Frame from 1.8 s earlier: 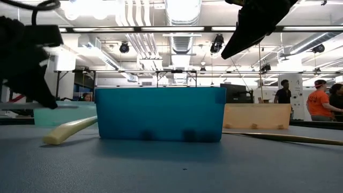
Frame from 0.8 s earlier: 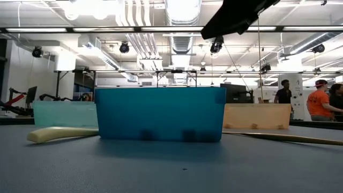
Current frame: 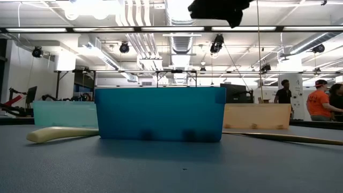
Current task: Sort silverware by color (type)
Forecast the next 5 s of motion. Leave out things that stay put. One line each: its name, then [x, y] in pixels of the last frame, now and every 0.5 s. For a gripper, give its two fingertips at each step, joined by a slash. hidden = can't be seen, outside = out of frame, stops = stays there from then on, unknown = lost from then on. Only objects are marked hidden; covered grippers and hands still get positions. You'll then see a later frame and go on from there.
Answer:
gray knife: hidden hidden [150, 1] [161, 1] [169, 1] hidden hidden hidden hidden hidden hidden
robot's left gripper: outside outside outside outside outside outside [172, 0]/[178, 1] [170, 0]/[172, 0] outside outside outside
robot's right gripper: [188, 11]/[191, 17] outside outside outside outside outside outside [197, 24]/[197, 24] [190, 48]/[190, 48] [175, 81]/[175, 81] [171, 106]/[172, 107]

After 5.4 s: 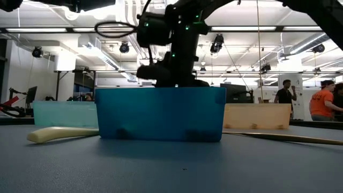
dark blue plastic bin: [160, 114] [160, 114] [172, 114] [189, 114] [195, 114] stops
gold utensil: [281, 138] [281, 138] [281, 138] [276, 137] [272, 137] stops
robot's left gripper: [114, 2]/[115, 2] [114, 2]/[115, 2] [114, 2]/[115, 2] [114, 2]/[115, 2] [114, 1]/[115, 1] outside outside outside outside outside outside
robot's right gripper: [167, 116]/[176, 117] [171, 122]/[179, 121] [170, 129]/[176, 128] [168, 123]/[169, 123] [163, 71]/[165, 72] outside outside outside outside outside outside

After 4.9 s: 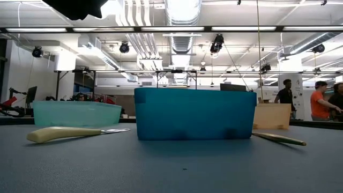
gray knife: hidden hidden hidden [158, 10] [141, 21] [149, 22] [151, 20] [153, 19] [153, 19] [157, 22] [163, 26]
robot's left gripper: outside outside outside outside [148, 15]/[148, 15] [158, 14]/[158, 14] [158, 8]/[158, 8] [163, 8]/[163, 8] [163, 8]/[163, 8] [163, 7]/[163, 6] [162, 11]/[162, 9]

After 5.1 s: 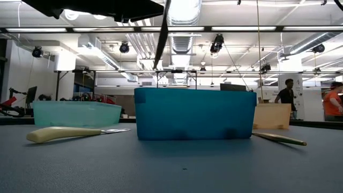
gray knife: [165, 27] [197, 33] [215, 47] [234, 67] [237, 84] [237, 89] [237, 91] [237, 93] [239, 96] stops
robot's left gripper: [162, 11]/[162, 9] [153, 6]/[154, 4] [139, 2]/outside [137, 0]/outside [137, 1]/outside [137, 3]/outside [137, 3]/outside [137, 3]/outside [137, 3]/outside [137, 5]/[136, 2] [137, 5]/[136, 2]
robot's right gripper: outside [195, 4]/[196, 4] [212, 27]/[212, 27] [232, 52]/[232, 51] [236, 78]/[236, 77] [233, 79]/[234, 78] [234, 81]/[234, 80] [234, 82]/[235, 81] [235, 86]/[235, 85] stops

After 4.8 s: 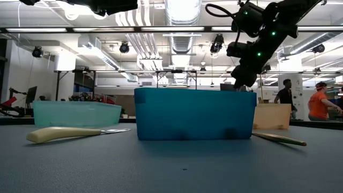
robot's left gripper: [137, 5]/[136, 2] [137, 5]/[136, 2] [137, 5]/[136, 1] [137, 5]/[136, 1] [136, 7]/[136, 2] [129, 27]/[130, 12] [113, 55]/[116, 35] [68, 112]/[77, 94] [55, 114]/[64, 109] [66, 130]/[78, 130] [67, 139]/[78, 141]
robot's right gripper: [235, 87]/[236, 86] [234, 88]/[236, 86] [236, 89]/[238, 86] [235, 89]/[238, 86] [221, 69]/[224, 68] [216, 48]/[218, 48] [219, 33]/[221, 33] [214, 23]/[216, 22] stops

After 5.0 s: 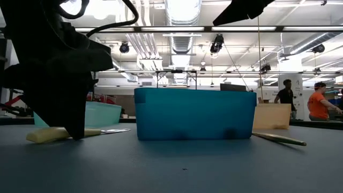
cream-handled knife: [74, 133] [73, 132] [63, 128] [88, 82] [113, 37] [134, 1] [137, 2] [140, 2] [143, 3] [167, 23] [176, 52]
robot's left gripper: [67, 139]/[78, 141] [65, 141]/[69, 141] [58, 129]/[62, 130] [83, 75]/[86, 75] [122, 4]/[125, 3] outside outside outside outside outside outside
robot's right gripper: [213, 24]/[215, 23] [213, 24]/[215, 23] [213, 24]/[215, 23] [213, 24]/[215, 23] [203, 17]/[205, 18] outside outside outside outside outside [175, 41]/[175, 41]

